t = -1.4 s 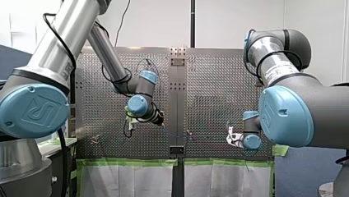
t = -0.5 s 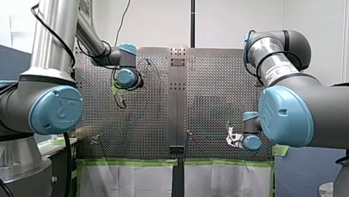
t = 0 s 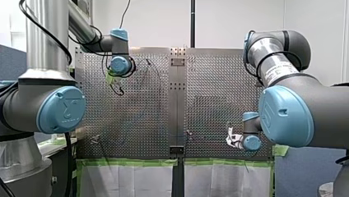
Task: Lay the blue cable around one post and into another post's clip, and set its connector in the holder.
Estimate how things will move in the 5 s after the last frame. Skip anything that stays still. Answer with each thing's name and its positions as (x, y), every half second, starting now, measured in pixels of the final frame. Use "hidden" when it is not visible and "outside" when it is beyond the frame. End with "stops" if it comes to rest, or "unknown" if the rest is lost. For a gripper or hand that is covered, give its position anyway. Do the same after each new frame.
robot's left gripper: (132, 67) (136, 56) (139, 63) (137, 68) (138, 65) (137, 66) (138, 67) stops
robot's right gripper: (243, 141) (243, 141) (243, 141) (243, 141) (243, 141) (243, 142) (243, 142) (243, 142) (244, 139) (246, 129) (249, 113)

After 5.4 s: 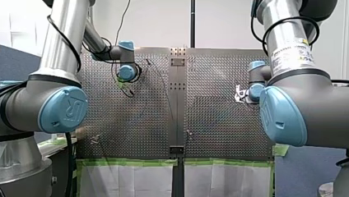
robot's right gripper: (254, 100) (256, 84) (259, 82) (262, 82) (260, 80) (264, 82) (263, 84) (261, 83) (264, 83) (263, 85) (259, 85)

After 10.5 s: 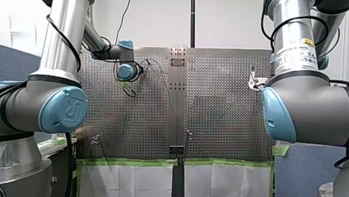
robot's left gripper: (140, 69) (139, 68) (138, 70) (137, 67) (146, 85) (149, 101) (154, 107) (166, 100) (152, 105) (144, 109) (144, 107)

